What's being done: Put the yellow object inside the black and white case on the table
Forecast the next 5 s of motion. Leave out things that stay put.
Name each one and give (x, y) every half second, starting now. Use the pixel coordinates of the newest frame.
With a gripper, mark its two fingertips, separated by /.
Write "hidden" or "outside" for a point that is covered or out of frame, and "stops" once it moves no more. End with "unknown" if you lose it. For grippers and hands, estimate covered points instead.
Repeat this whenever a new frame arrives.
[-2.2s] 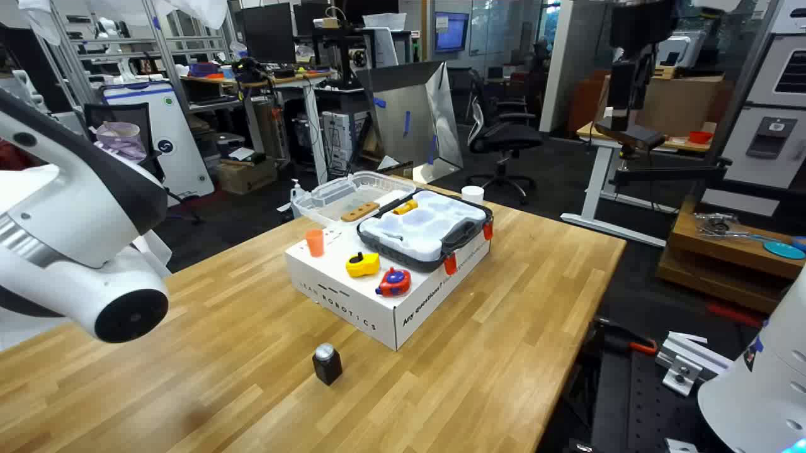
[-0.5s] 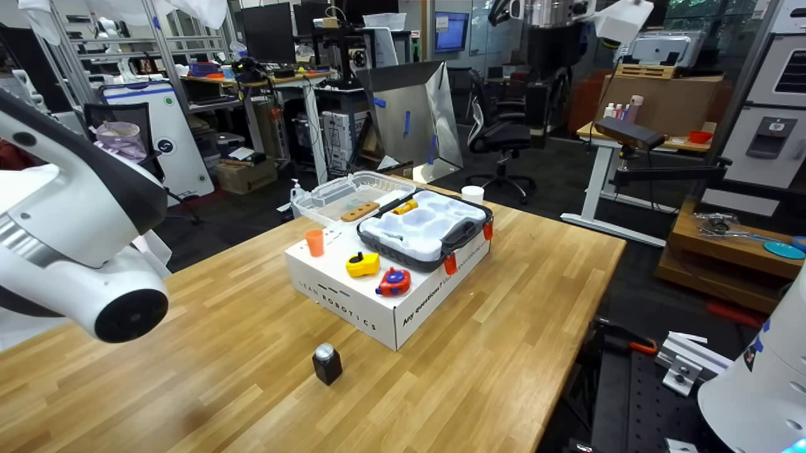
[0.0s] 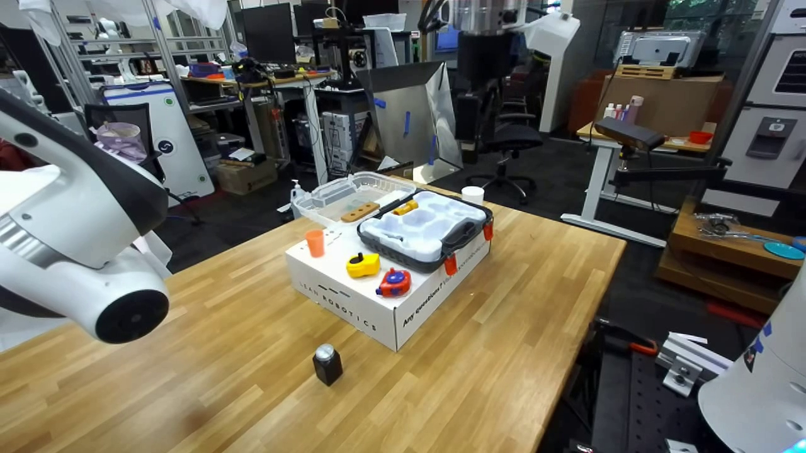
gripper: (485, 138)/(470, 160) (462, 141)/(445, 164) (461, 141)/(444, 164) (431, 161)/(410, 183) (408, 197)/(383, 220) (403, 198)/(378, 221) (390, 183)/(366, 207) (372, 213)/(350, 239) (364, 232)/(344, 257) (372, 238)/(356, 262) (373, 241)/(359, 265)

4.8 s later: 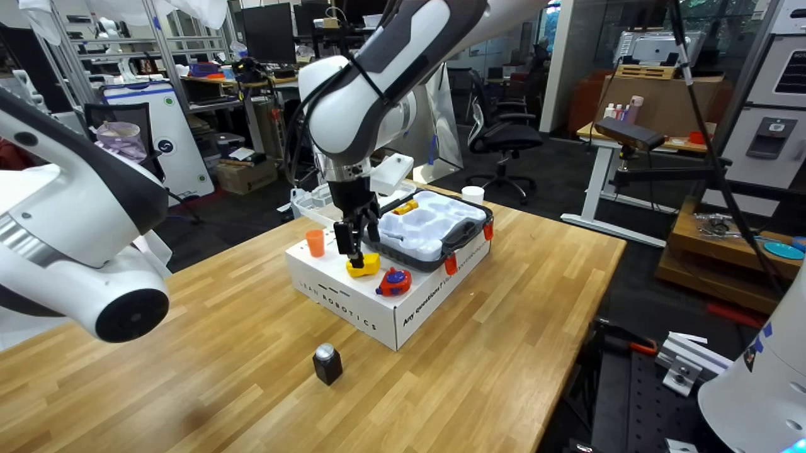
yellow tape measure: (363, 264) (363, 264) (363, 264) (363, 264) (363, 264) (363, 265) (363, 265) (361, 267) (358, 252) (373, 236) (393, 215)
gripper: (374, 241)/(360, 265) (373, 241)/(360, 265) (366, 243)/(353, 268) (365, 255)/(355, 279) (360, 247)/(350, 270) (364, 251)/(355, 274) (364, 260)/(358, 274) (363, 260)/(357, 274) (357, 248)/(353, 262) (372, 231)/(370, 244) (393, 210)/(393, 222)

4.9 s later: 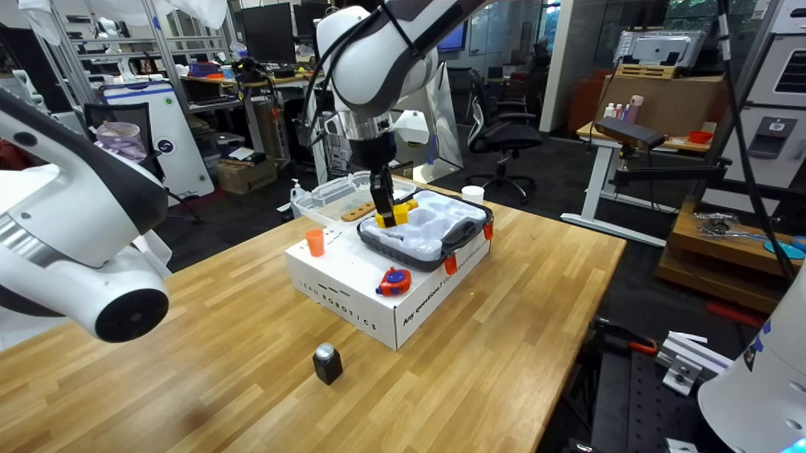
yellow tape measure: (392, 216) (405, 205) (411, 200) (415, 202) (419, 203) (422, 204) (422, 204) (420, 212) (426, 225) stops
gripper: (391, 211)/(391, 224) (404, 202)/(403, 214) (410, 196)/(408, 207) (409, 198)/(407, 209) (413, 202)/(416, 212) (418, 202)/(427, 210) (418, 202)/(428, 210) (416, 208)/(425, 216) (422, 223)/(433, 230) stops

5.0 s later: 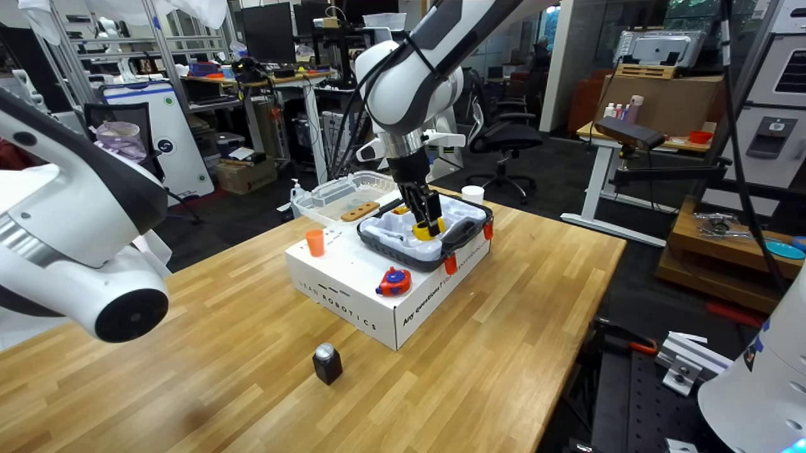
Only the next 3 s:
gripper: (423, 226)/(435, 233) (420, 223)/(431, 230) (416, 225)/(427, 232) (411, 218)/(429, 229) (410, 212)/(429, 224) (430, 205)/(452, 217) (466, 203)/(491, 215)

